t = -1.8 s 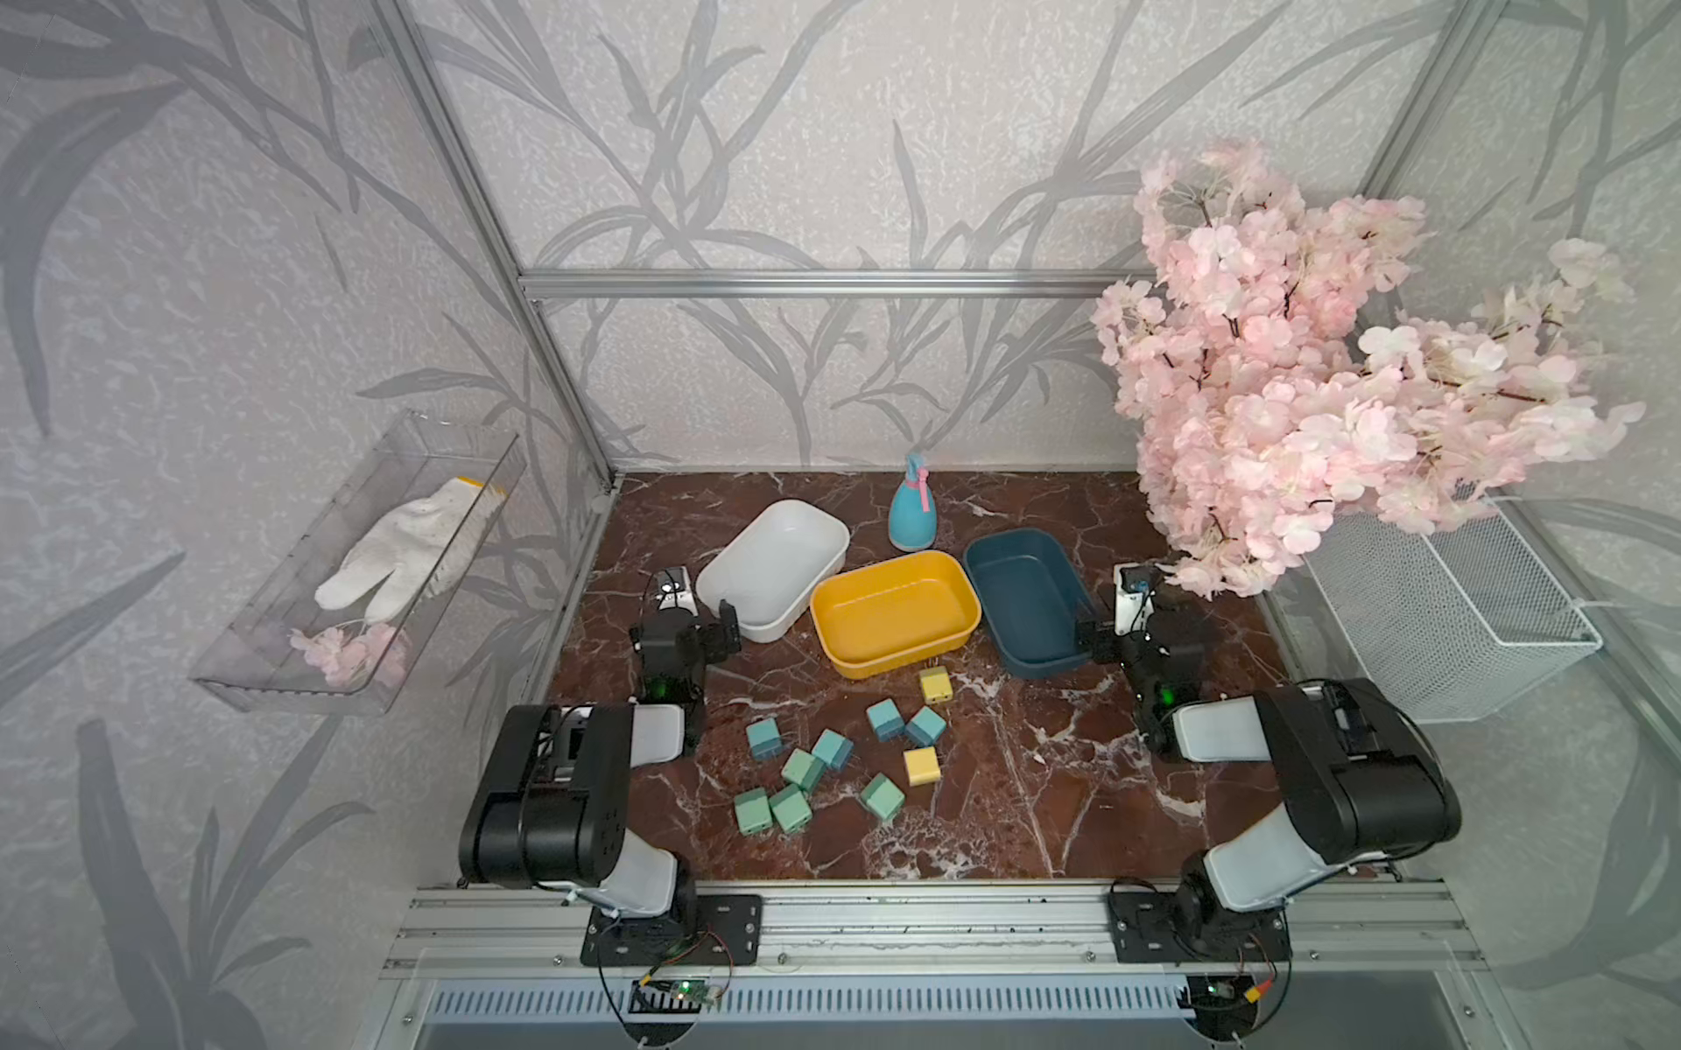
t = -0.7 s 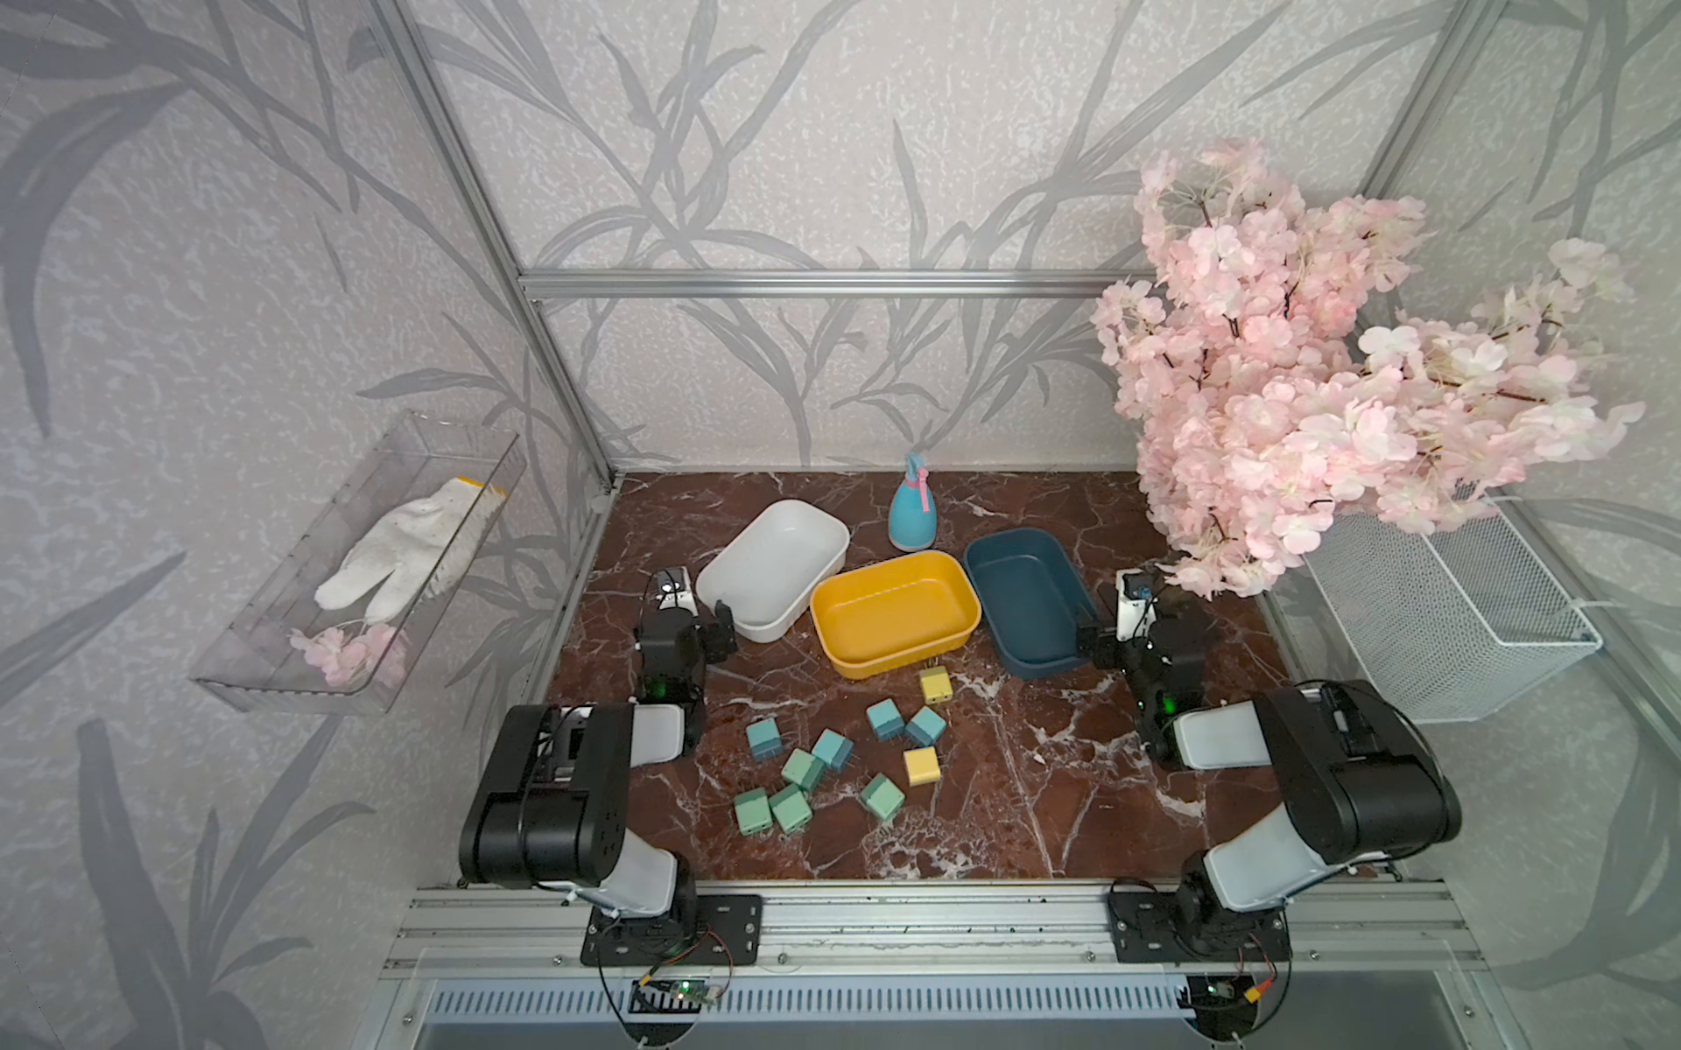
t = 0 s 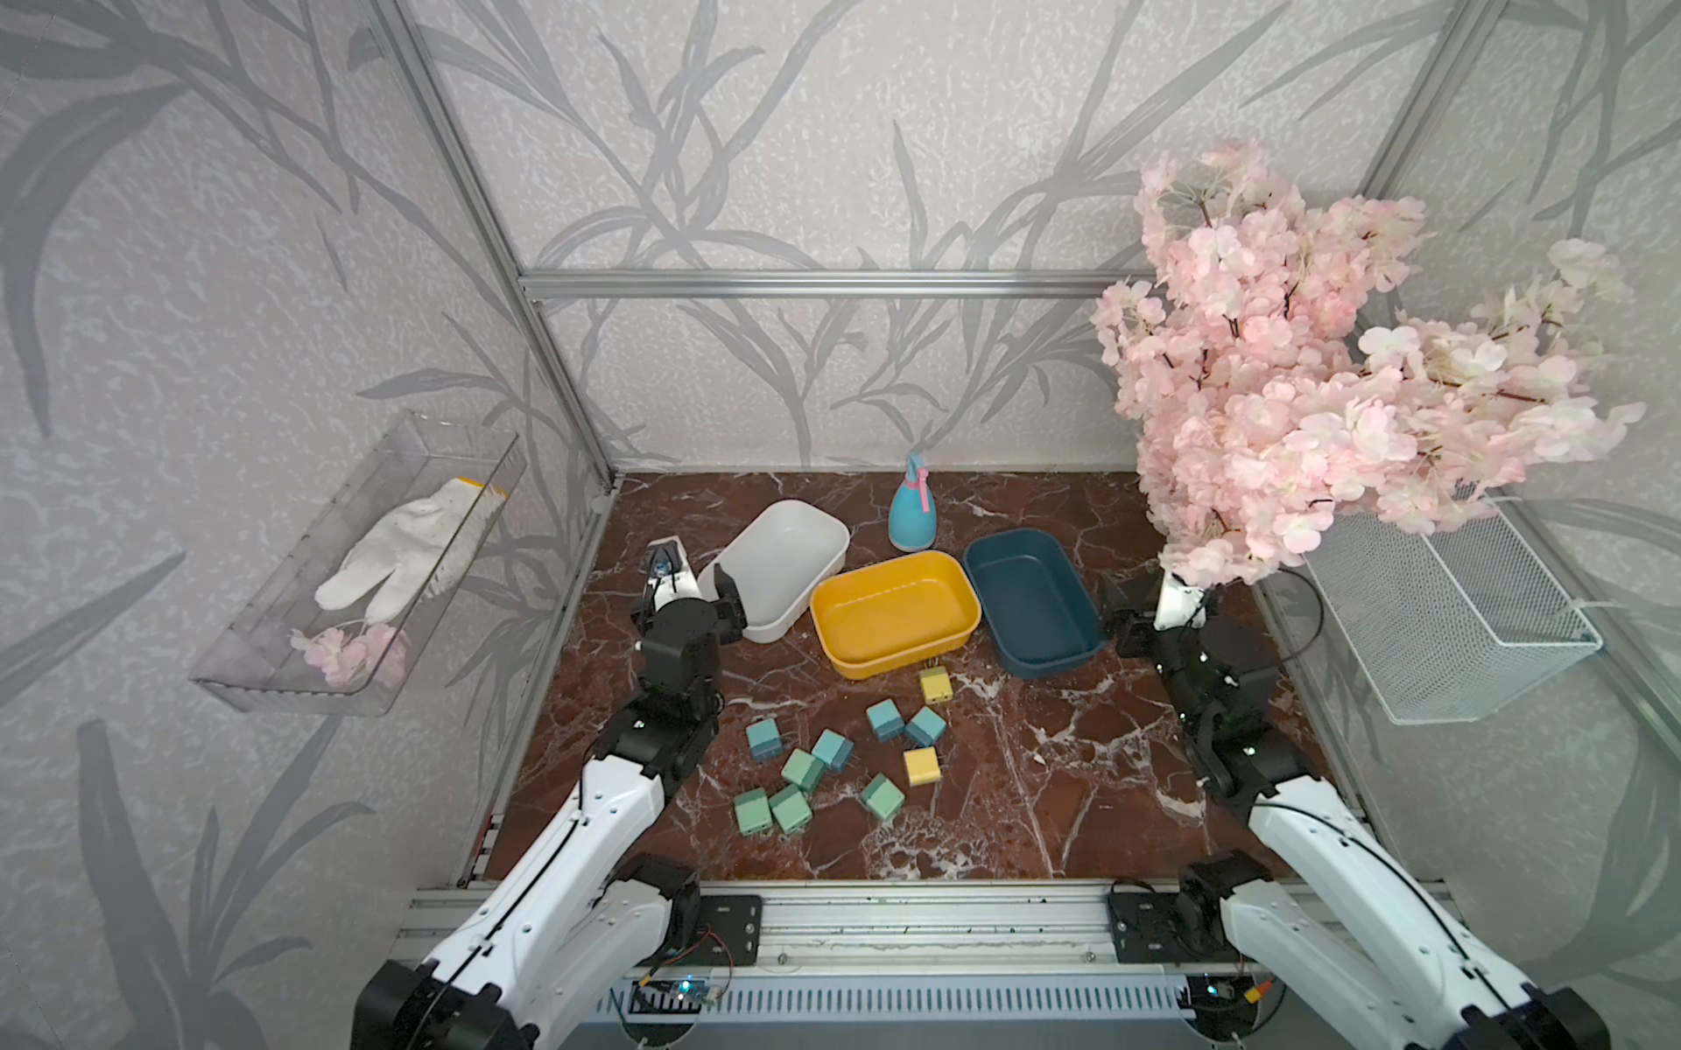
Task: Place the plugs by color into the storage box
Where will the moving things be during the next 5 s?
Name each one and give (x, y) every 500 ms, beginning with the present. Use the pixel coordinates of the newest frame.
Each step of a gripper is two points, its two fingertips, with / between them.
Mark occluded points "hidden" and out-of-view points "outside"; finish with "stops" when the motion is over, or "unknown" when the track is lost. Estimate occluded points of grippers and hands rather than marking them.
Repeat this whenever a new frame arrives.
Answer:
yellow plug: (922, 766) (922, 766) (922, 766) hidden hidden hidden hidden hidden hidden (890, 640) (890, 640)
left gripper: (722, 567)/(646, 577) (776, 669)/(721, 665) (793, 698)/(746, 690) (799, 698)/(752, 688) (795, 700)/(750, 690) (793, 701)/(749, 690) (807, 695)/(761, 683) (819, 690)/(773, 677) (824, 695)/(781, 679) (827, 696)/(785, 680) (862, 760)/(853, 726)
right gripper: (1116, 609)/(1195, 593) (1029, 773)/(1042, 734) (954, 820)/(941, 772) (918, 808)/(912, 754) (911, 790)/(920, 748) (911, 783)/(925, 748) (928, 733)/(929, 696) (921, 666)/(911, 630) (892, 649)/(882, 617) (892, 644)/(875, 606) (952, 673)/(939, 629)

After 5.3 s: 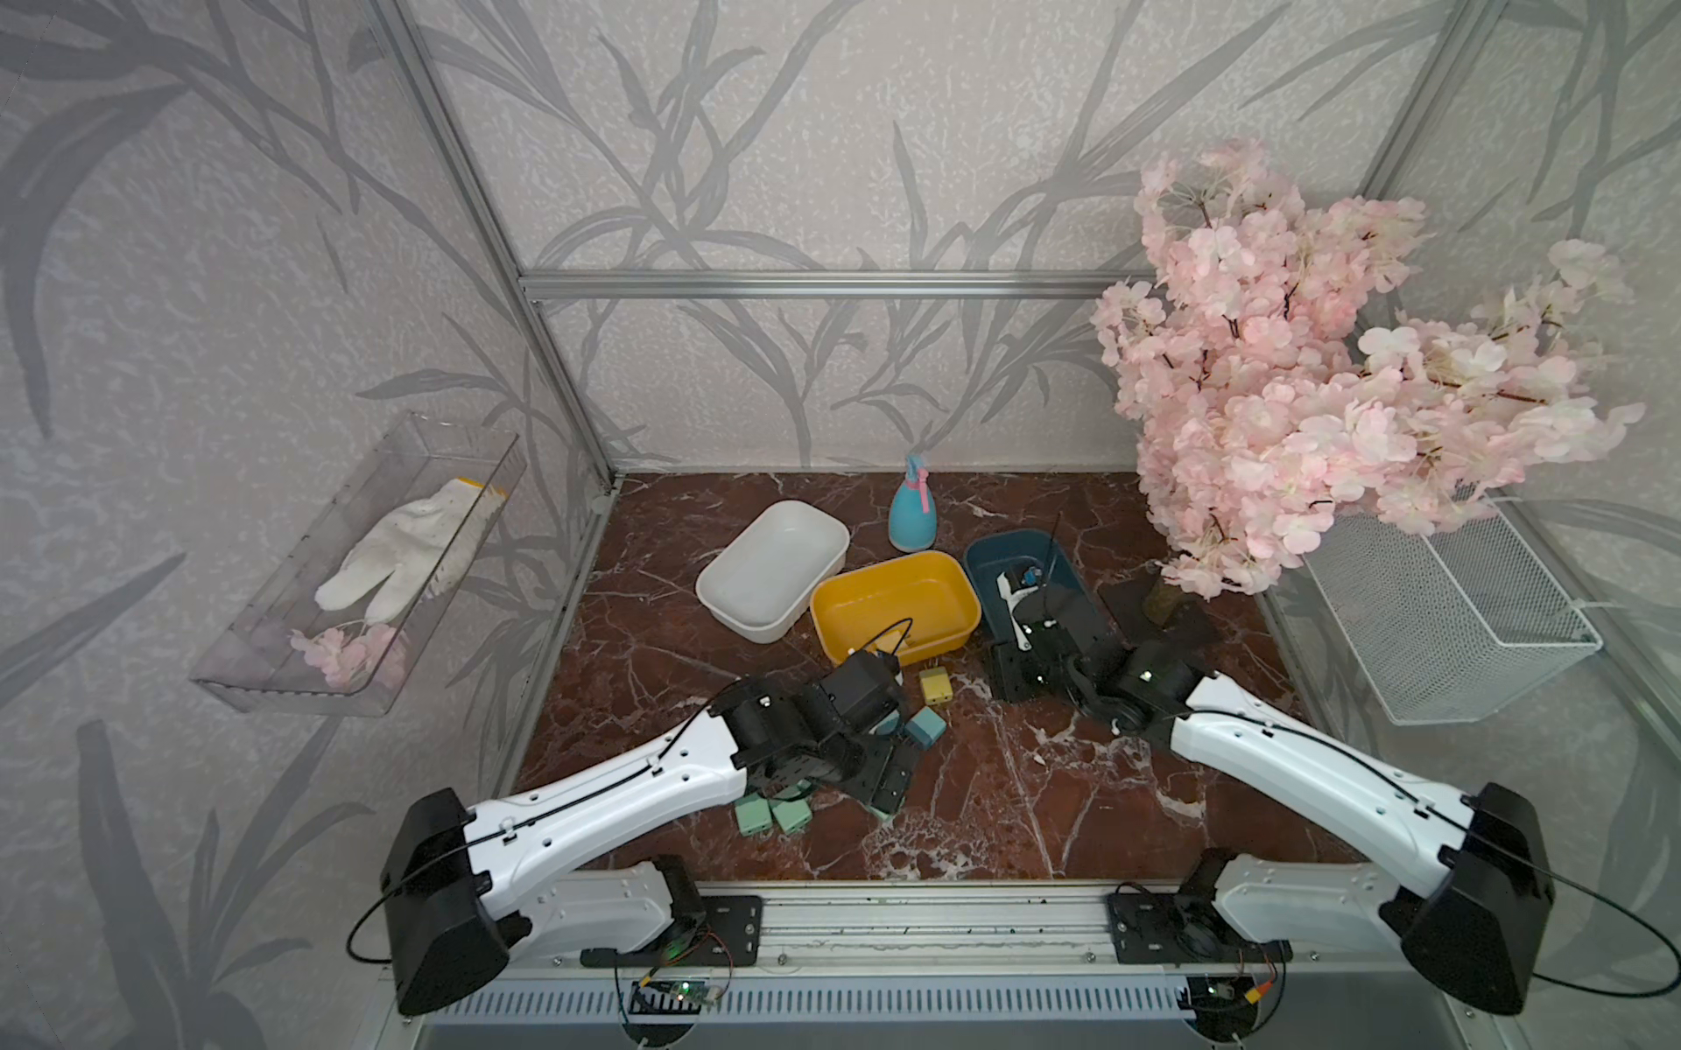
left gripper: (888, 808)/(904, 761) (882, 834)/(898, 785) (879, 832)/(898, 785) (875, 827)/(895, 785) (878, 818)/(893, 785) (880, 814)/(896, 782) (876, 800)/(892, 768) (843, 725)/(830, 709) (814, 656)/(782, 653) (796, 617)/(763, 616) (777, 577)/(743, 580)
right gripper: (995, 696)/(988, 648) (1045, 703)/(1038, 655) (1062, 723)/(1056, 673) (1052, 727)/(1047, 677) (1043, 727)/(1040, 675) (1032, 723)/(1026, 671) (1022, 711)/(1014, 661) (1013, 717)/(1007, 666) (988, 713)/(981, 665) (961, 712)/(951, 667) (935, 711)/(922, 669)

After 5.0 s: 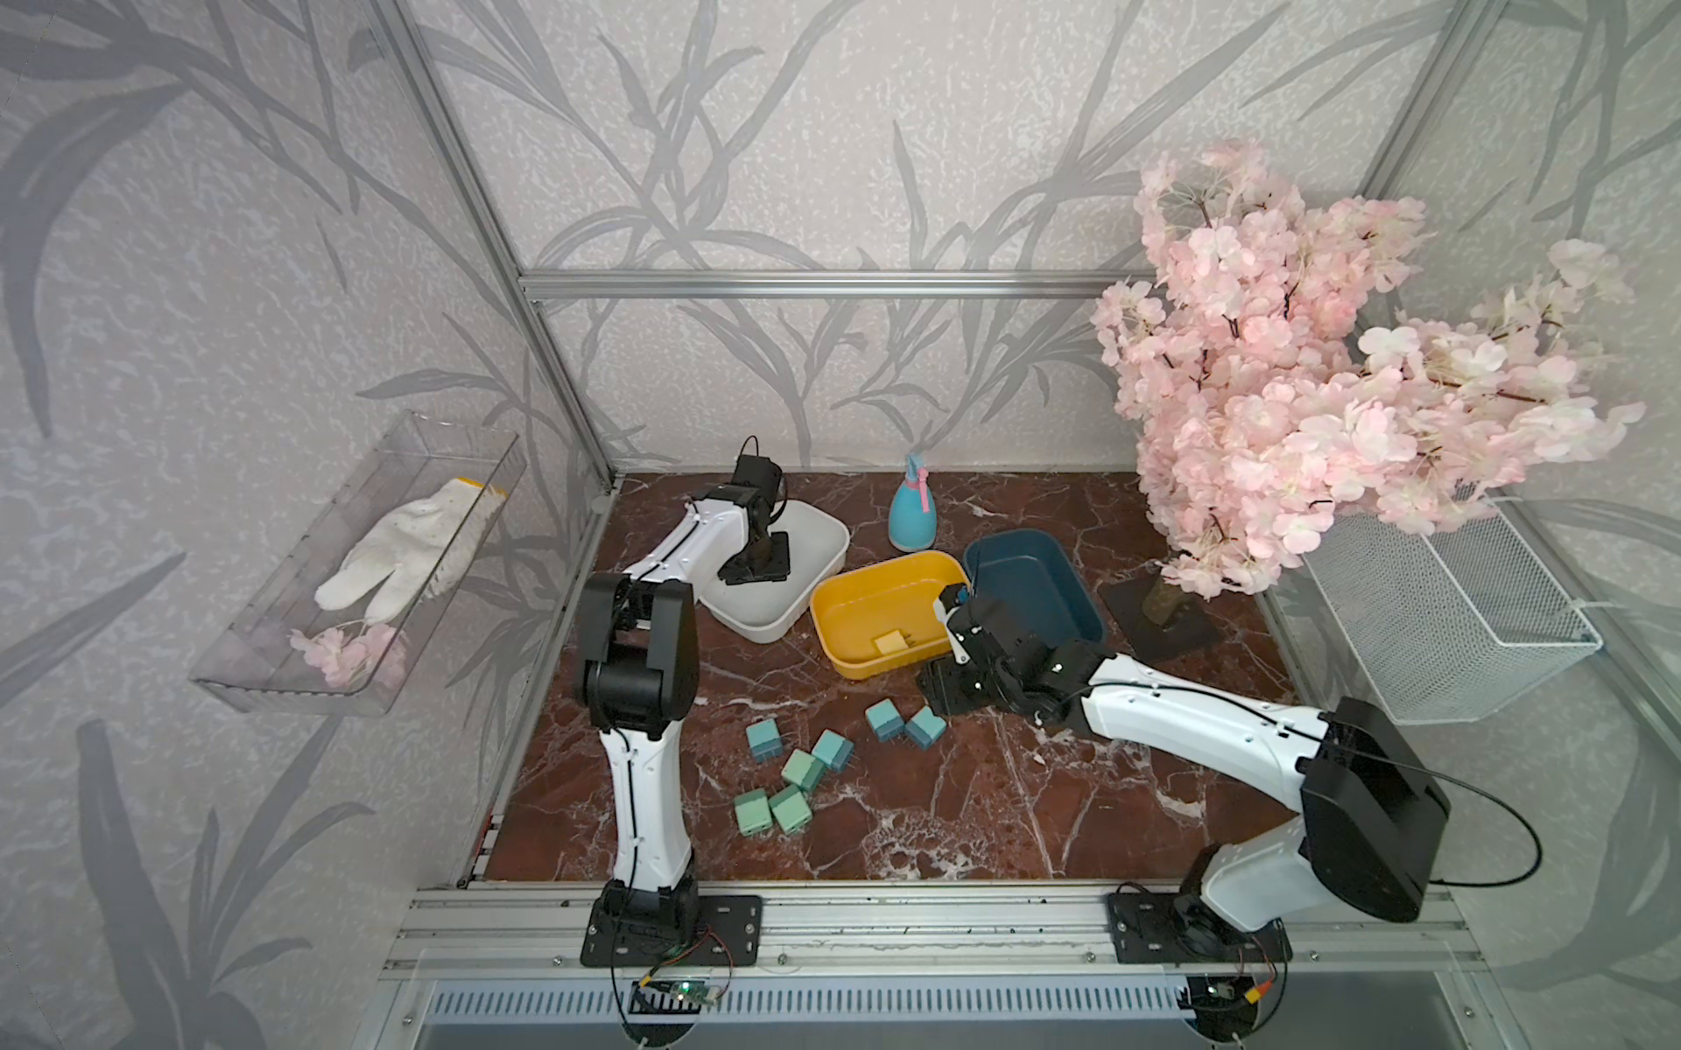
blue plug: (833, 748) (833, 748) (833, 748) (833, 748) (833, 748) (833, 748) hidden hidden hidden hidden (867, 693)
left gripper: (777, 577)/(743, 580) (783, 580)/(735, 585) (790, 575)/(733, 580) (780, 599)/(749, 581) (770, 625)/(767, 583) (764, 643)/(762, 601) (757, 636)/(752, 594) (756, 633)/(751, 591) (758, 632)/(753, 591) (761, 630)/(756, 591) (783, 643)/(780, 599)
right gripper: (935, 711)/(922, 669) (935, 711)/(922, 669) (940, 714)/(927, 669) (929, 739)/(906, 701) (917, 766)/(883, 735) (856, 764)/(822, 738) (844, 771)/(815, 743) (843, 772)/(817, 748) (844, 771)/(817, 747) (845, 769)/(819, 746) (877, 727)/(851, 697)

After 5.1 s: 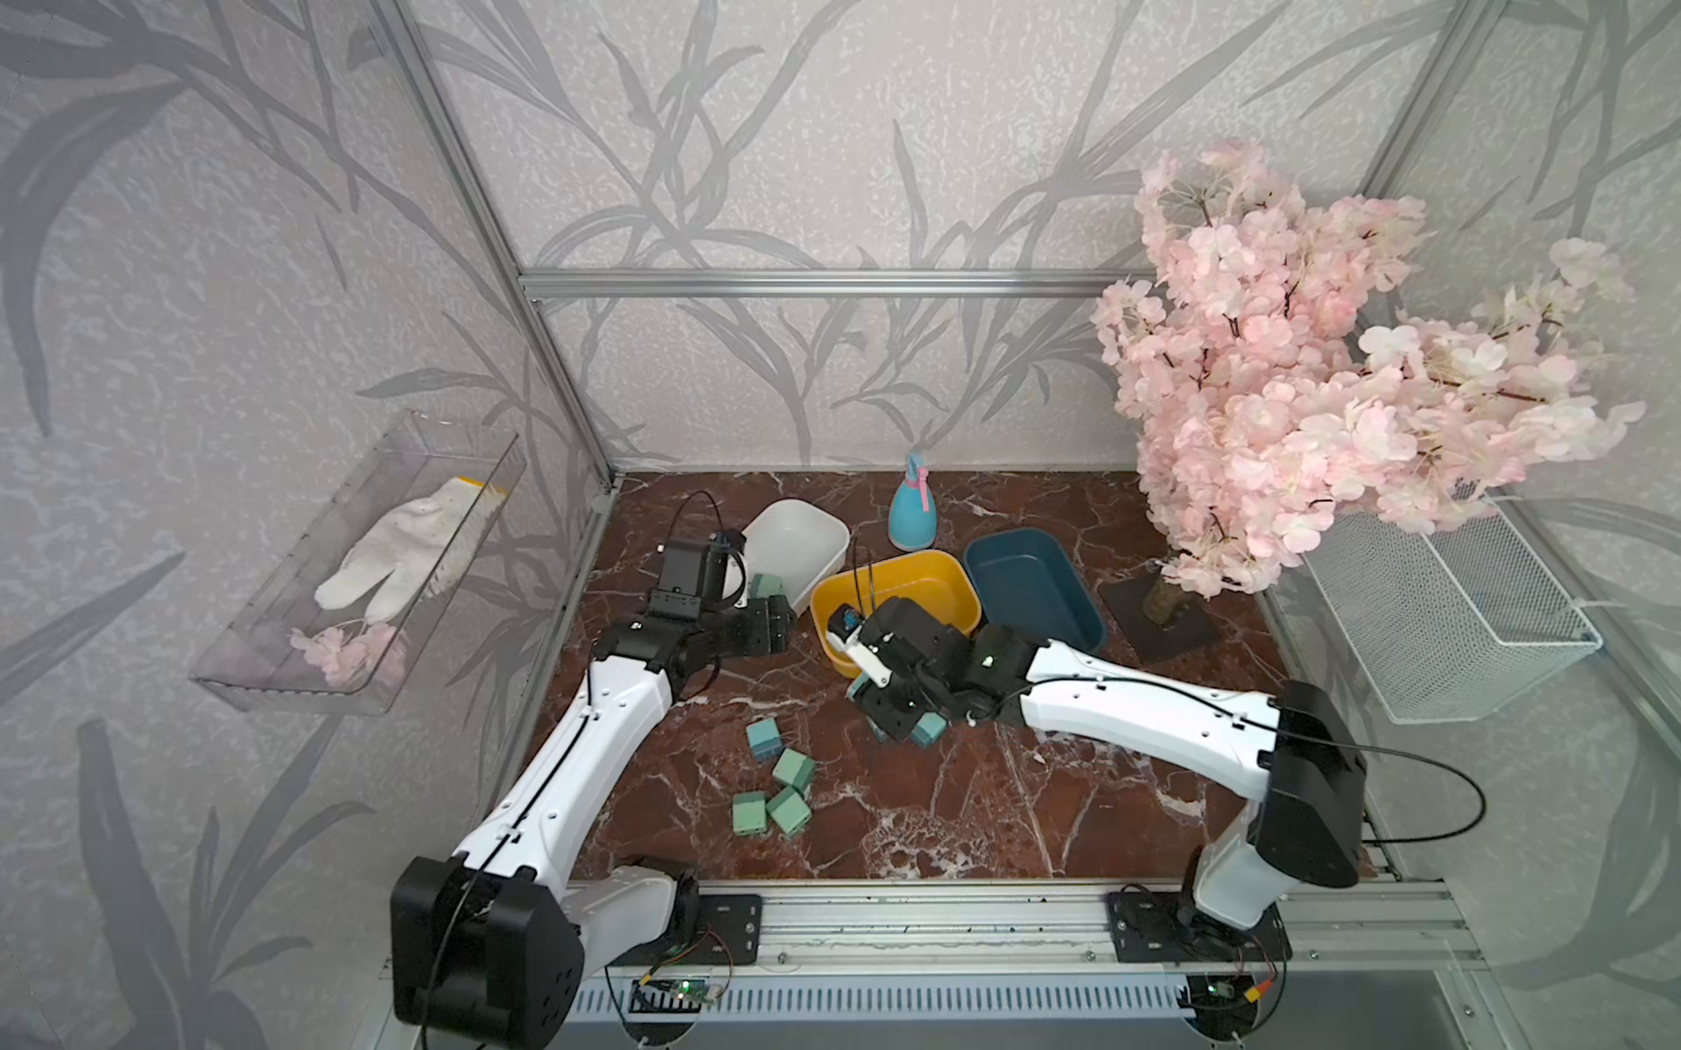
blue plug: (867, 693) hidden hidden hidden (1038, 635) stops
left gripper: (788, 646)/(785, 601) (830, 686)/(845, 642) (867, 753)/(896, 711) (871, 763)/(903, 729) (874, 760)/(910, 731) (910, 732)/(920, 702) (964, 709)/(935, 672) stops
right gripper: (885, 717)/(859, 685) (1008, 649)/(988, 618) (1040, 635)/(1027, 606) (1038, 639)/(1023, 605) (1037, 634)/(1023, 595) (1051, 648)/(1040, 605) (1069, 677)/(1061, 630) (1077, 682)/(1069, 635) (1075, 687)/(1067, 635) (1070, 688)/(1062, 637) (1060, 686)/(1052, 636)

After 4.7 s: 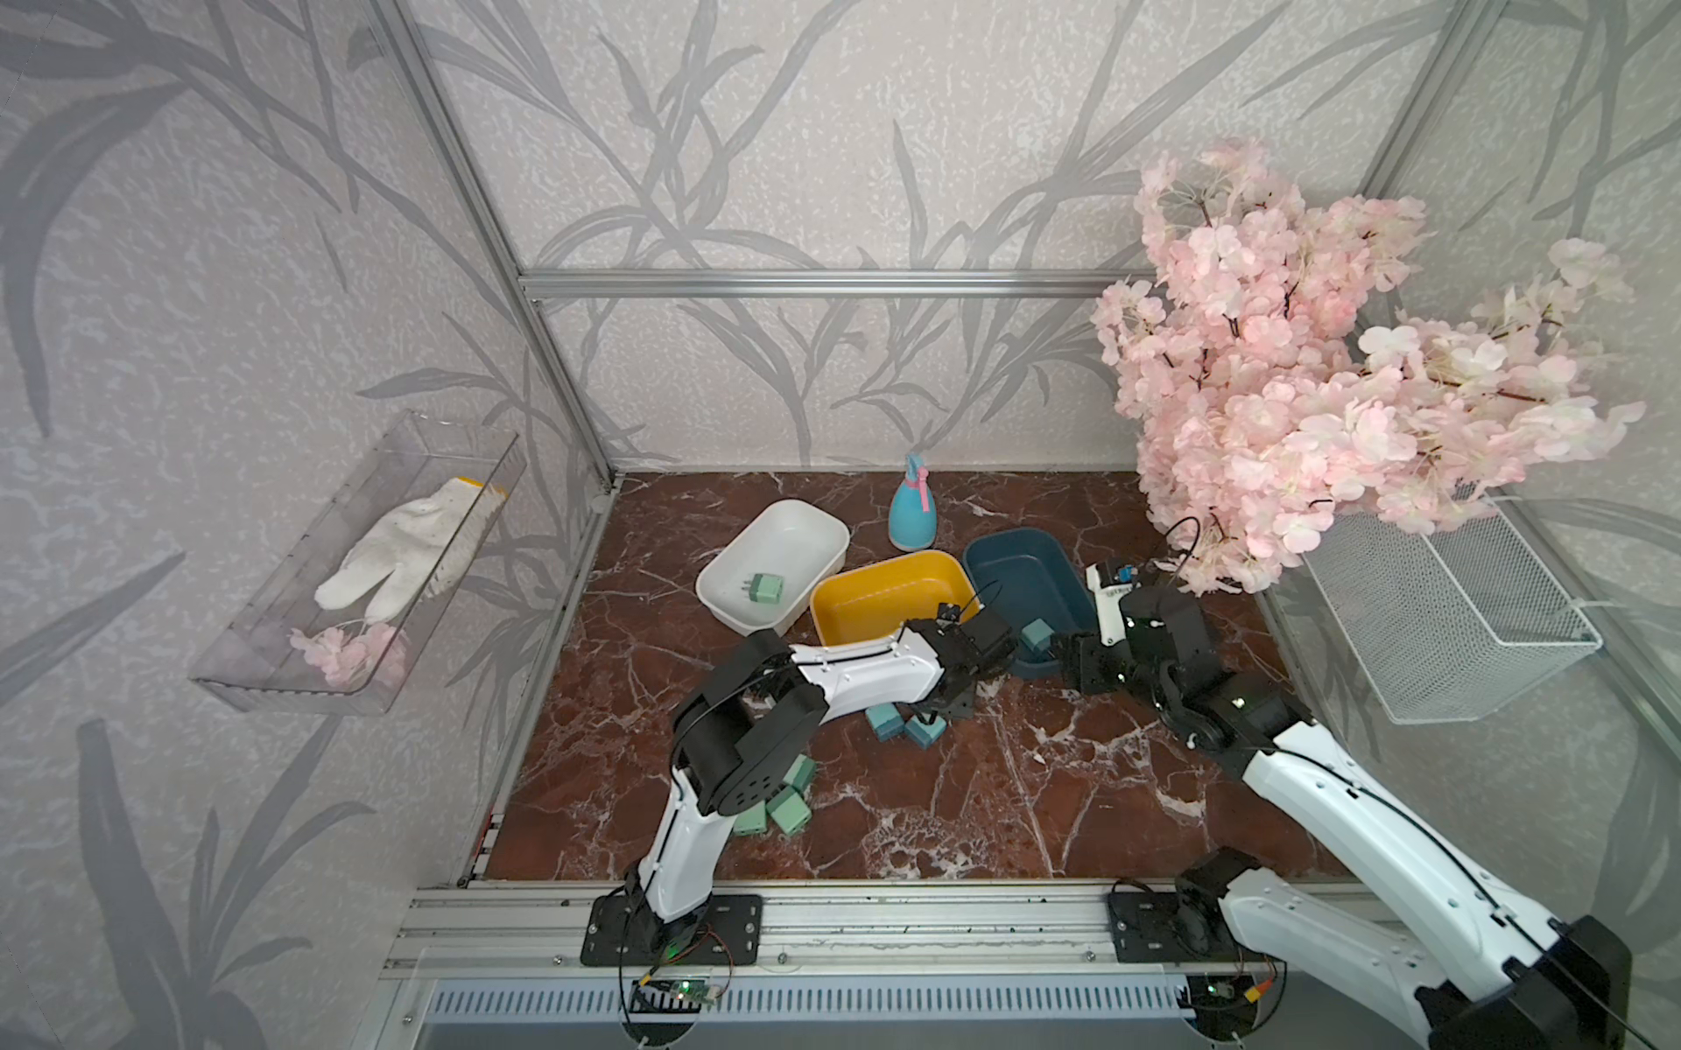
left gripper: (946, 703)/(927, 672) (964, 701)/(940, 672) (926, 635)/(895, 625) (913, 615)/(877, 610) (919, 615)/(872, 608) (918, 587)/(866, 579) (870, 628)/(864, 593) (819, 655)/(824, 609) (801, 640)/(804, 596) (797, 634)/(797, 589) (794, 633)/(794, 586)
right gripper: (1066, 688)/(1059, 638) (1056, 685)/(1048, 635) (1045, 685)/(1035, 637) (1034, 689)/(1024, 640) (1032, 692)/(1022, 644) (1015, 715)/(994, 671) (1000, 758)/(964, 726) (973, 762)/(931, 738) (946, 756)/(909, 730) (941, 752)/(911, 728) (955, 744)/(924, 721)

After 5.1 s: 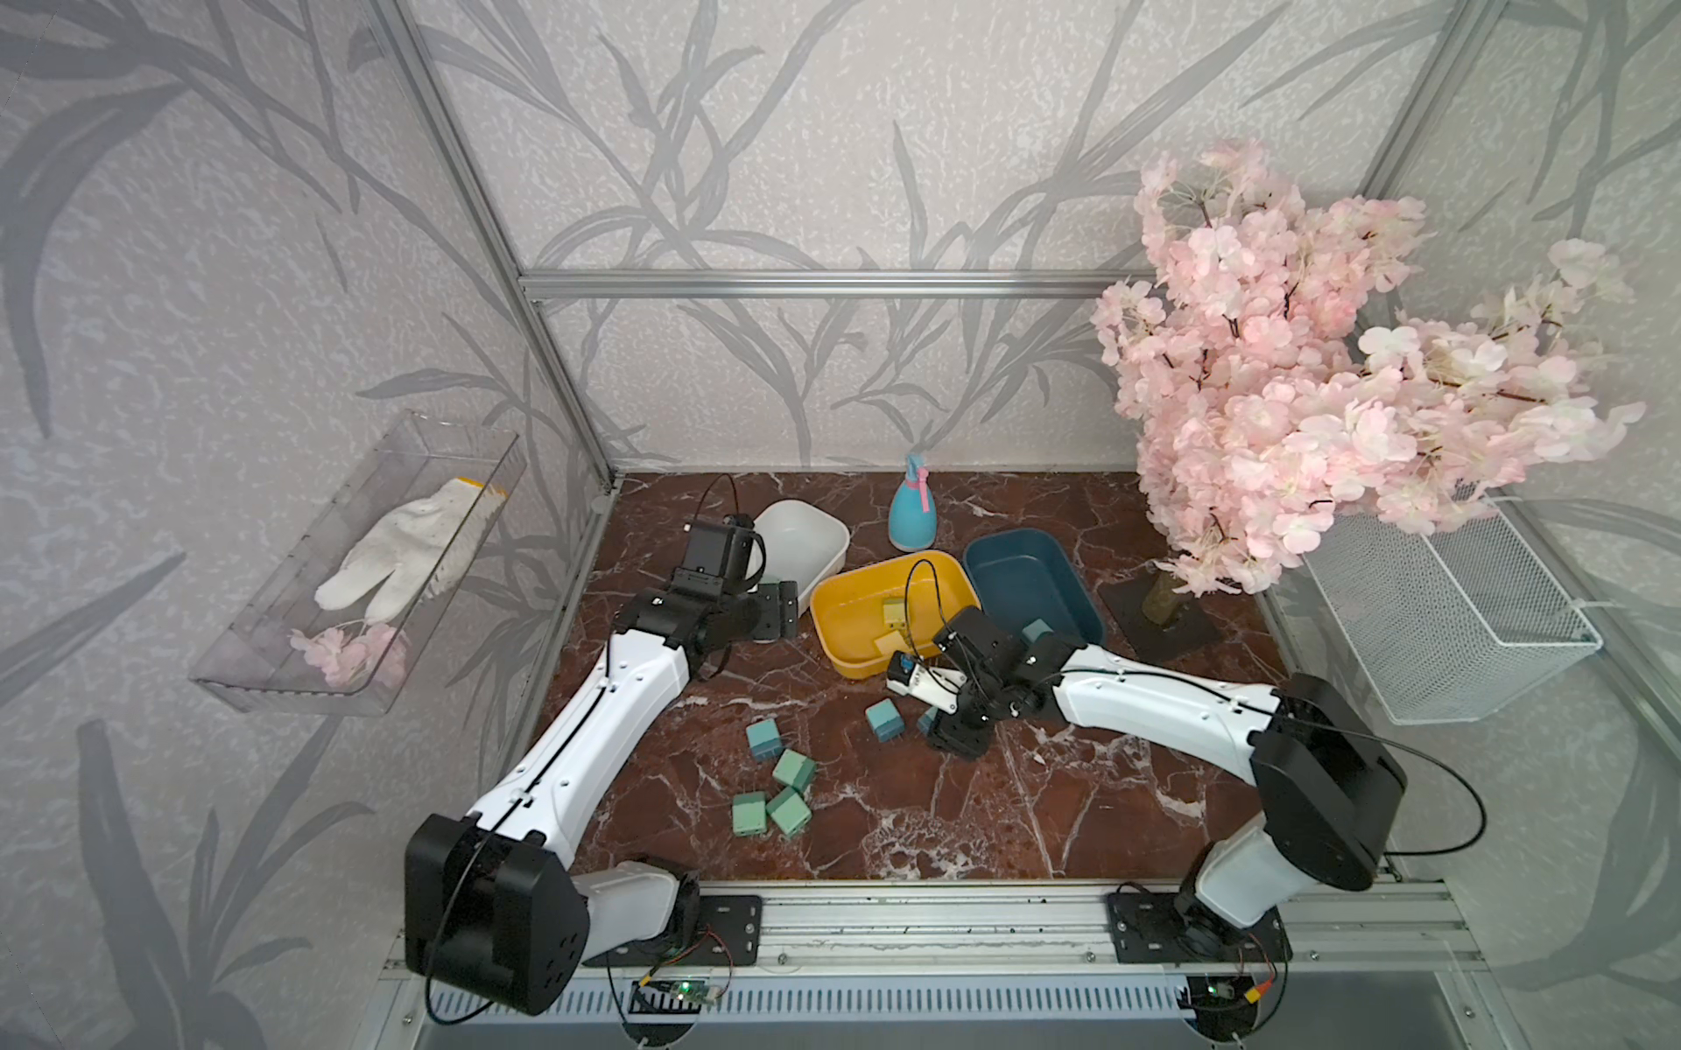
blue plug: (935, 722) hidden hidden hidden (1014, 606) (1014, 606) (1014, 606) (1014, 606) (1014, 606) hidden hidden
left gripper: (793, 633)/(793, 585) (806, 630)/(806, 585) (813, 630)/(813, 585) (814, 632)/(814, 588) (809, 630)/(809, 585) (861, 706)/(868, 662) (826, 782)/(826, 738) (819, 792)/(812, 749) (808, 787)/(787, 752) stops
right gripper: (959, 743)/(927, 719) (1019, 659)/(993, 633) (1023, 624)/(997, 602) (1025, 619)/(997, 594) (1027, 619)/(1009, 583) (1025, 669)/(1006, 629) (1004, 700)/(985, 661) (987, 709)/(963, 673) stops

